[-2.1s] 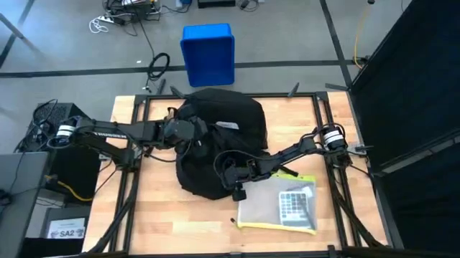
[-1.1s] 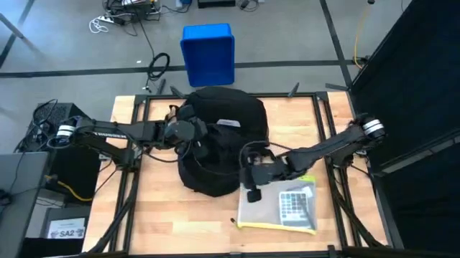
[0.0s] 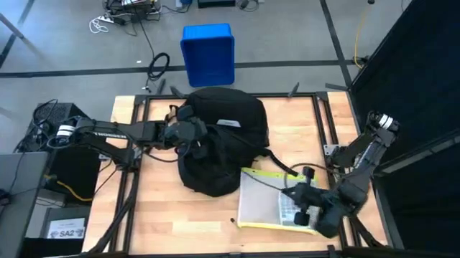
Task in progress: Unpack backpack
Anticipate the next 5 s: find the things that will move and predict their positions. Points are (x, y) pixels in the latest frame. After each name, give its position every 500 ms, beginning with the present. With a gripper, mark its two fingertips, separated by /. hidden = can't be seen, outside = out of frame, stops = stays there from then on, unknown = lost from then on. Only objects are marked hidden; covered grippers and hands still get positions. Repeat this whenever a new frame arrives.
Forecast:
black USB cable: (262, 182) (270, 188) (264, 188) (267, 188) (271, 188) (276, 186) stops
left gripper: (215, 130)/(215, 133) (215, 130)/(215, 133) (215, 130)/(215, 133) (219, 130)/(219, 132) (223, 130)/(223, 132) (216, 131)/(218, 139) (205, 124)/(208, 138) (203, 116)/(204, 131) (201, 115)/(198, 130) (201, 112)/(195, 128) (201, 109)/(193, 124)
right gripper: (281, 190)/(281, 192) (290, 199)/(290, 201) (285, 192)/(283, 202) (262, 172)/(262, 182) (238, 151)/(241, 162) (243, 137)/(240, 149) (250, 127)/(247, 140) (249, 109)/(249, 124) (251, 96)/(254, 110) (253, 90)/(257, 104) (254, 89)/(260, 103)

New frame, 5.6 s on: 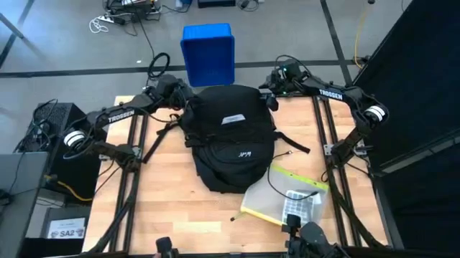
black backpack: (231, 137) (231, 137) (228, 128) (226, 119) (225, 114) (224, 107) (225, 110) (223, 116) (221, 122) (218, 128) (222, 125)
left gripper: (201, 105)/(192, 120) (203, 105)/(195, 118) (205, 93)/(201, 100) (205, 82)/(204, 86) (202, 79)/(202, 82) (200, 79)/(200, 82) (202, 86)/(202, 89) (203, 88)/(202, 91) stops
right gripper: (257, 89)/(262, 102) (254, 93)/(259, 104) (253, 88)/(256, 94) (255, 80)/(255, 84) (259, 77)/(259, 80) (261, 78)/(261, 81) (259, 84)/(259, 87) (255, 86)/(255, 89) (250, 89)/(250, 91) (246, 91)/(246, 94) (249, 87)/(249, 90)

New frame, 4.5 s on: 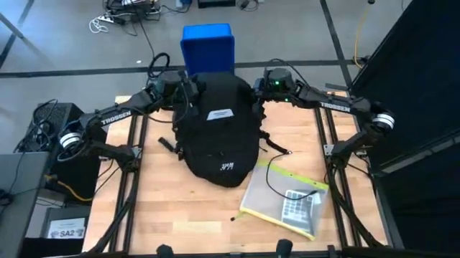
black backpack: (218, 128) (222, 125) (224, 124) stops
left gripper: (204, 91)/(203, 94) (203, 91)/(202, 94) (203, 91)/(200, 100) (212, 118)/(208, 131) (223, 139)/(218, 152) (224, 144)/(218, 156) (223, 144)/(218, 156) (226, 140)/(222, 150) (220, 138)/(218, 149) (210, 141)/(209, 154) (205, 147)/(203, 159)
right gripper: (246, 91)/(246, 94) (249, 87)/(249, 90) (249, 86)/(249, 91) (247, 86)/(245, 96) (246, 85)/(243, 99) (246, 85)/(242, 100) (245, 88)/(242, 102) (242, 94)/(241, 108) (241, 98)/(240, 112) stops

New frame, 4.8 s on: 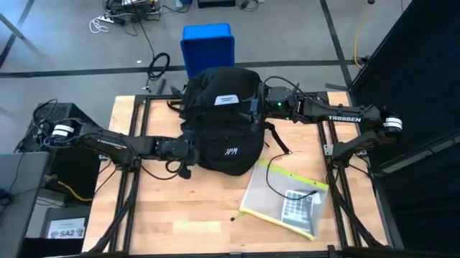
left gripper: (205, 147)/(203, 159) (206, 148)/(201, 160) (210, 148)/(206, 158) (211, 151)/(211, 154) (218, 138)/(218, 141) (222, 128)/(222, 131) (221, 126)/(221, 129) stops
right gripper: (240, 100)/(239, 113) (240, 99)/(239, 113) (239, 99)/(238, 113) (239, 101)/(237, 115) (240, 124)/(241, 138) (224, 142)/(228, 155) (221, 142)/(225, 154) (221, 147)/(225, 158) (224, 146)/(227, 158) (226, 145)/(229, 157) (228, 145)/(230, 156)

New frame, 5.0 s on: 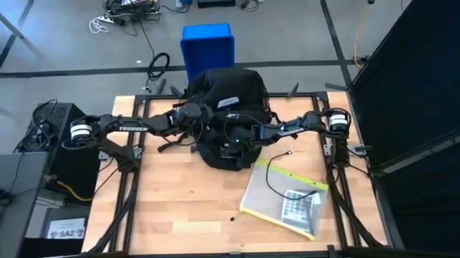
dark grey power bank: (235, 151) (235, 151) (231, 157) (230, 181) stops
left gripper: (219, 124)/(219, 127) (219, 124)/(219, 127) (219, 125)/(219, 128) (220, 131)/(219, 134) (218, 132)/(217, 135) (215, 131)/(214, 136) (214, 140)/(212, 154) (227, 185)/(223, 197) (236, 193)/(232, 202) (240, 196)/(235, 204) (239, 196)/(235, 204)
right gripper: (228, 145)/(230, 156) (229, 145)/(231, 156) (229, 152)/(231, 163) (226, 175)/(228, 187) (226, 178)/(229, 191) (228, 176)/(230, 191) (232, 178)/(233, 193) (243, 187)/(241, 199) (259, 181)/(254, 193) (274, 180)/(268, 189) (275, 181)/(271, 188)

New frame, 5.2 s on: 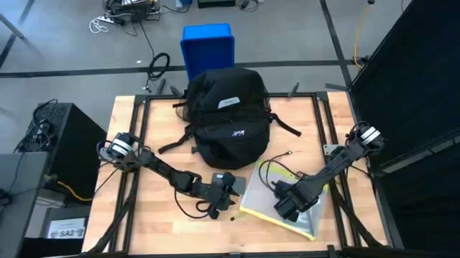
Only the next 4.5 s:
black USB cable: (275, 185) (271, 184) (270, 183) (270, 183) (270, 183) (270, 183) (270, 183) (274, 180) (284, 172) (290, 166)
right gripper: (272, 182)/(270, 188) (266, 175)/(262, 186) (262, 175)/(258, 187) (261, 173)/(257, 184) (262, 170)/(257, 181) (258, 172)/(255, 183) (260, 170)/(256, 179) (256, 171)/(254, 177) (262, 165)/(260, 168) (270, 165)/(268, 170)

